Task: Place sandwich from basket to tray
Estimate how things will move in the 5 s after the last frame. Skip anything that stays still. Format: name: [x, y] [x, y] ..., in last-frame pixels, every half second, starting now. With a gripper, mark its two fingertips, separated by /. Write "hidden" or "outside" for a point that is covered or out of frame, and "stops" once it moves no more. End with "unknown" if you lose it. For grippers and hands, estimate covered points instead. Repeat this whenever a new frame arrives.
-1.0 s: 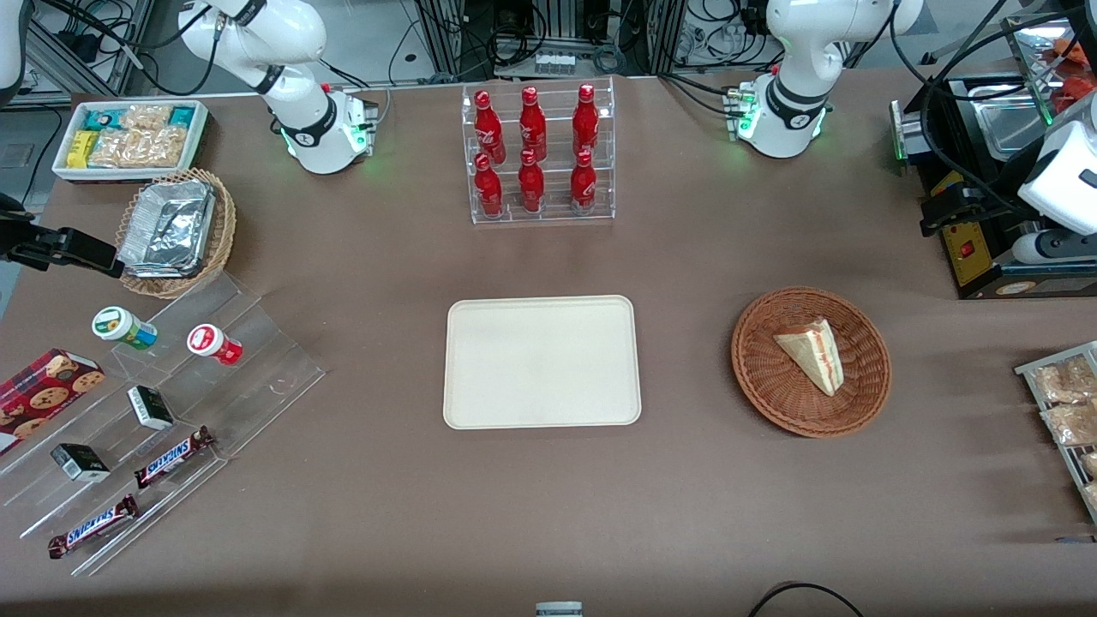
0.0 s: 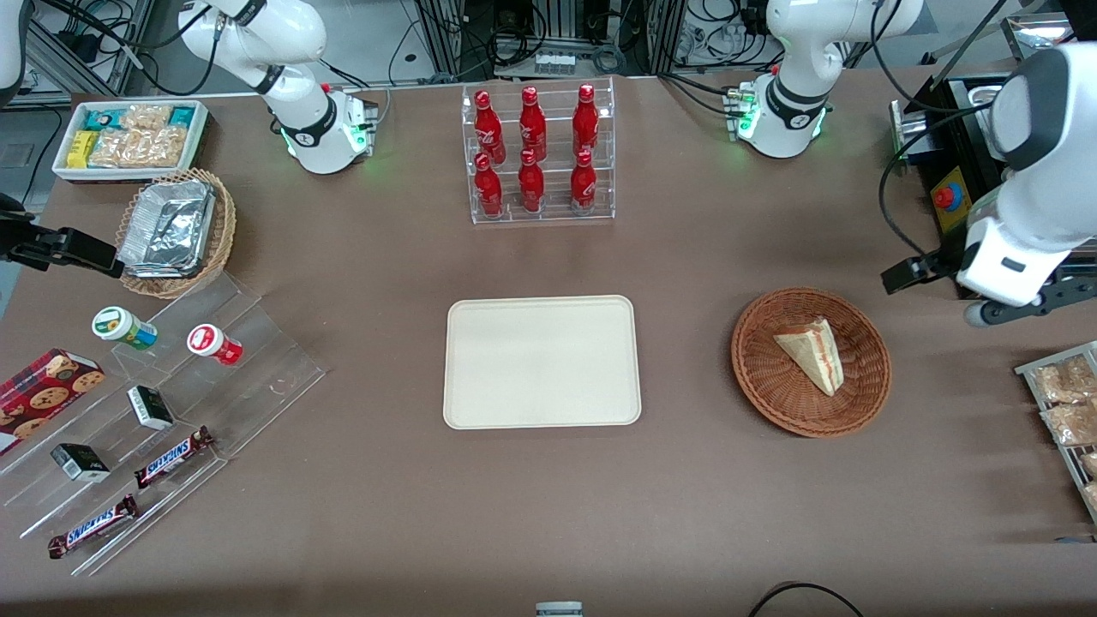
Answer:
triangular sandwich: [814, 355] [814, 355] [814, 355] [814, 355] [811, 355] [809, 356] [780, 357] [702, 361] [612, 363] [589, 366] [589, 364]
gripper: [891, 287]/[950, 269] [845, 324]/[894, 302] [818, 334]/[863, 313] [802, 344]/[844, 323] [802, 344]/[826, 329] [806, 340]/[816, 333] [786, 333]/[793, 330] [692, 325]/[700, 323] [611, 329]/[619, 328] [589, 337]/[597, 337] [592, 339]/[600, 339]

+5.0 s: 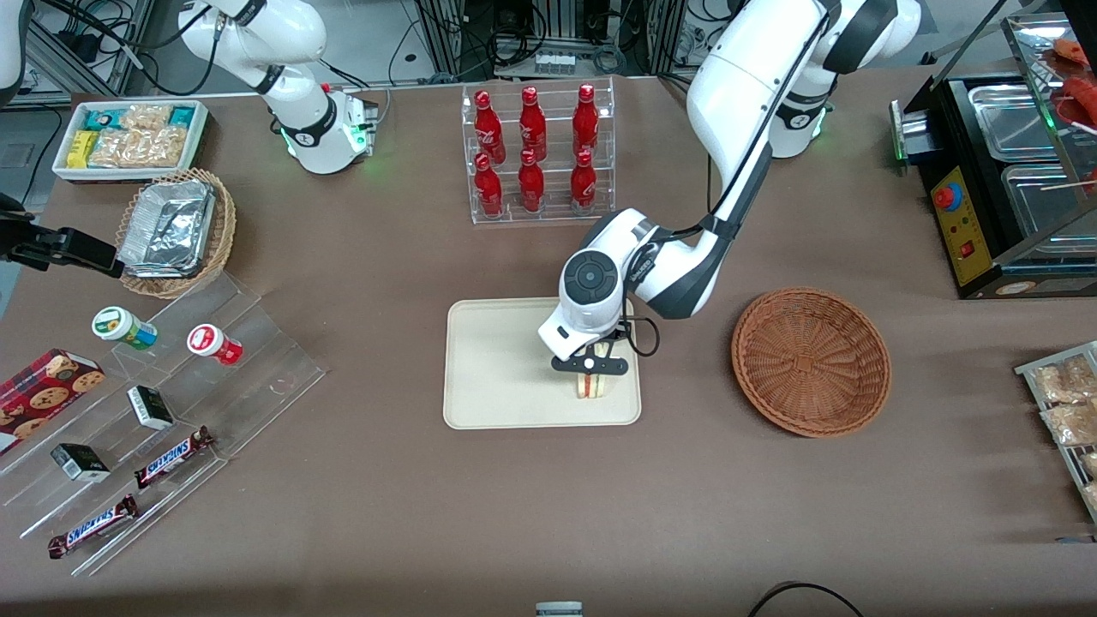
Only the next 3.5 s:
gripper: [591, 339]/[600, 340] [576, 338]/[615, 340] [570, 342]/[617, 344] [632, 356]/[684, 350] [733, 366]/[788, 357] [809, 347]/[866, 337] [859, 311]/[919, 298] [903, 253]/[969, 246]

